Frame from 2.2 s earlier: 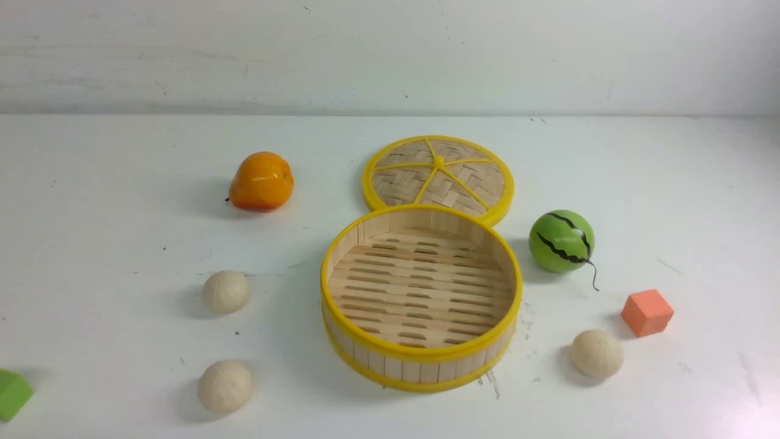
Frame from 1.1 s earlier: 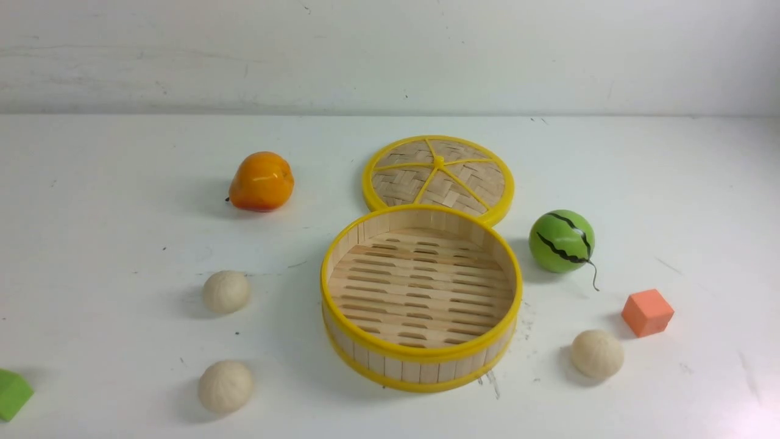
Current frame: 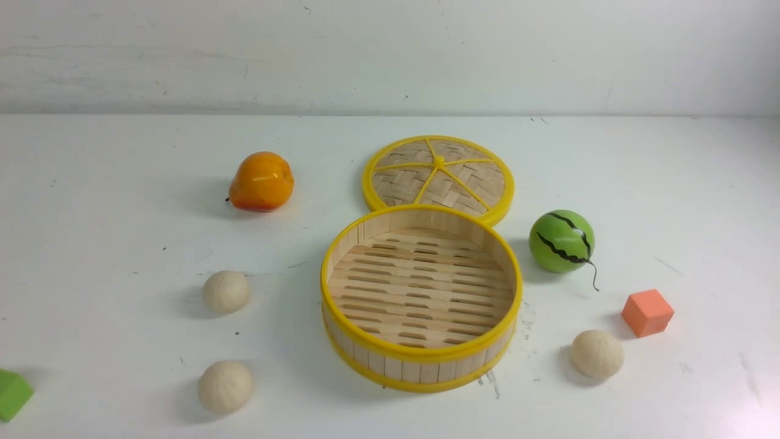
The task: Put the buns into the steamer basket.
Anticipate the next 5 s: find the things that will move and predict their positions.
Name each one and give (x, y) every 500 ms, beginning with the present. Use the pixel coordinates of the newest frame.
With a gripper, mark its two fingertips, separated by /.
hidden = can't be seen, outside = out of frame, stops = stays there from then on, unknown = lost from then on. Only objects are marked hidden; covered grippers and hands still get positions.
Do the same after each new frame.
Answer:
white bun: (225, 291) (225, 291) (225, 291) (225, 291) (225, 291) (228, 288) (226, 289) (236, 259) (324, 228) (402, 248) (406, 278)
robot's left gripper: outside outside outside (64, 306)/(70, 306) (177, 269)/(240, 269) (227, 287)/(275, 288) (222, 255)/(269, 258) (232, 289)/(260, 292) (347, 186)/(348, 186) (418, 263)/(432, 267) (383, 236)/(443, 254)

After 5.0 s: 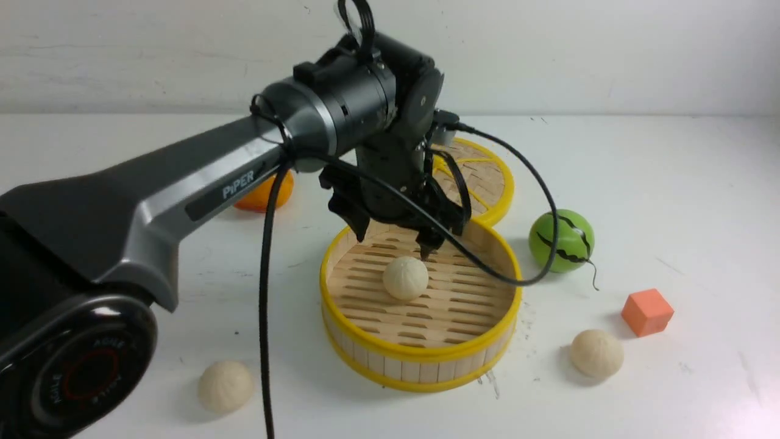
white bun: (225, 385) (226, 385) (227, 385) (230, 364) (254, 322) (346, 324) (420, 325) stops
robot's left gripper: (383, 236)/(443, 254) (244, 249)/(291, 255) (181, 384)/(232, 385) (217, 384)/(259, 383) (278, 276)/(279, 276) (440, 288)/(447, 289) (409, 326)/(453, 335) (316, 222)/(363, 233) (106, 295)/(111, 296) (54, 380)/(54, 380) outside

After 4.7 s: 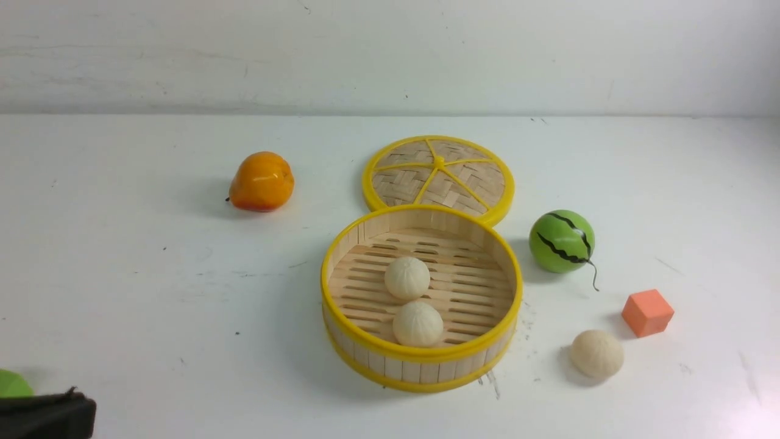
white bun: (596, 354) (596, 354) (596, 354) (597, 355) (598, 356) (566, 309) (508, 243) (485, 258) (461, 274) stops
robot's left gripper: (81, 410)/(81, 410) outside outside outside outside outside outside stops
robot's right gripper: outside outside outside (692, 323)/(696, 321) (569, 346)/(618, 326) (593, 323)/(597, 321) (469, 232)/(472, 231) (432, 281)/(466, 267) (510, 133)/(537, 124) (660, 166)/(661, 166) (736, 252)/(737, 252)

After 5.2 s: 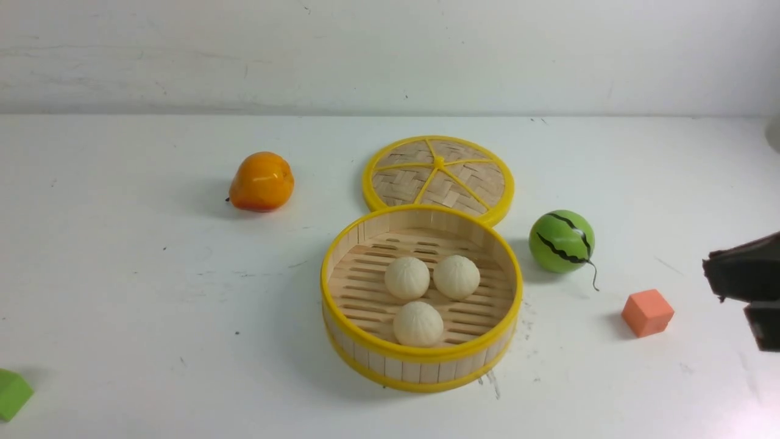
robot's left gripper: outside outside outside outside outside outside outside (29, 387)/(29, 387) outside outside outside
robot's right gripper: (710, 266)/(711, 266) outside outside outside outside outside outside stops

